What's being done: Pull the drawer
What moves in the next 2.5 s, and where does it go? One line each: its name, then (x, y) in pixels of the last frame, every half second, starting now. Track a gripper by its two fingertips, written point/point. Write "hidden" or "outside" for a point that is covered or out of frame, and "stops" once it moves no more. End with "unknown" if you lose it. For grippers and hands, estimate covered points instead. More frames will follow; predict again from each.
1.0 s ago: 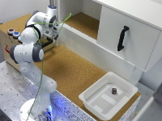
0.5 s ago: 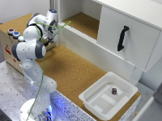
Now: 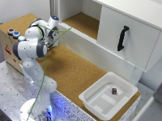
wooden drawer with black handle: (42, 45) (42, 45) (42, 45) (42, 45) (43, 45) (45, 47)
gripper: (50, 46)/(44, 40) (50, 48)/(45, 42) (51, 48)/(45, 42) (49, 46)/(47, 43) (49, 46)/(48, 44) (53, 49)/(52, 47)

